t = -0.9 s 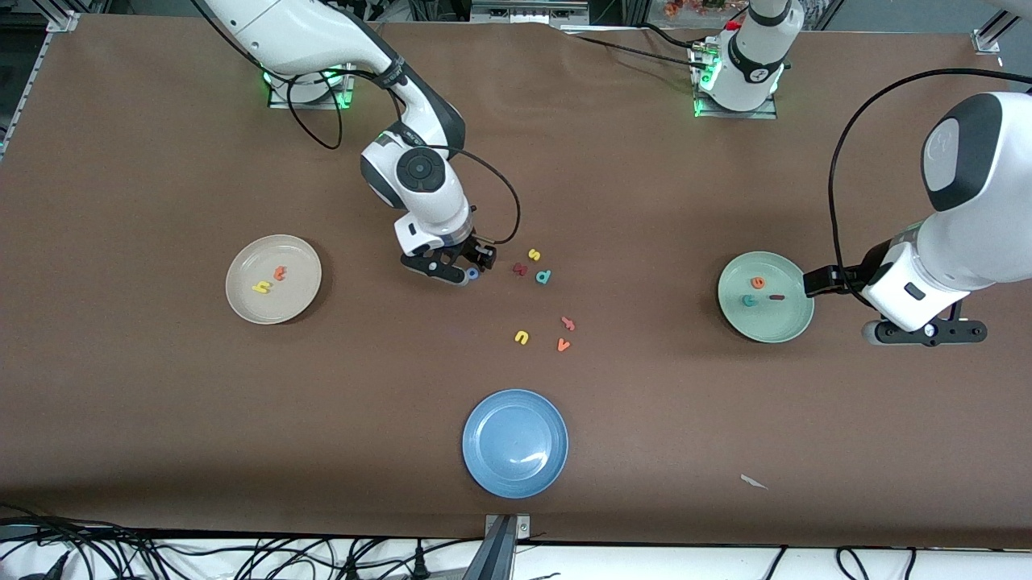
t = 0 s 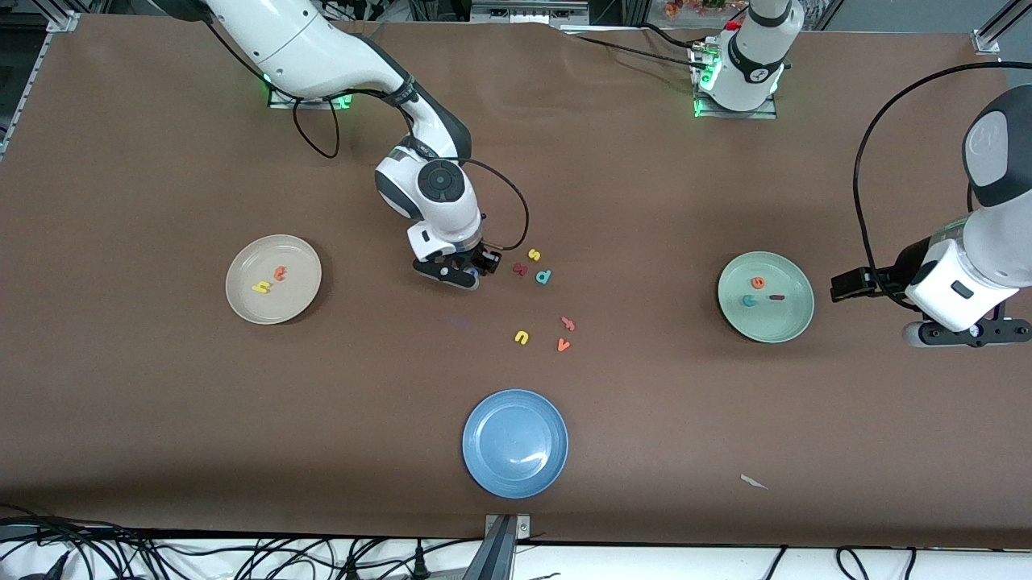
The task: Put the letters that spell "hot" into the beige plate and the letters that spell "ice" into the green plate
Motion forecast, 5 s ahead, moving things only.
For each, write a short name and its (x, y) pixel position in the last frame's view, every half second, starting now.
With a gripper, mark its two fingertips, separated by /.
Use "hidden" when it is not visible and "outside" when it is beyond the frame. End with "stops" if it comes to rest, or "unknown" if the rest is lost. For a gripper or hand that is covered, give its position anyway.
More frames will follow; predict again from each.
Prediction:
blue letter o: (472, 274) (472, 274) (472, 274) hidden hidden hidden hidden hidden hidden hidden (289, 259)
robot's right gripper: (461, 265)/(484, 272) (460, 267)/(483, 274) (459, 269)/(481, 276) (465, 272)/(477, 275) (444, 277)/(456, 280) (340, 260)/(353, 261) (281, 249)/(294, 249) (263, 253)/(293, 252) (248, 248)/(295, 250) (206, 223)/(263, 228) (129, 208)/(190, 211)

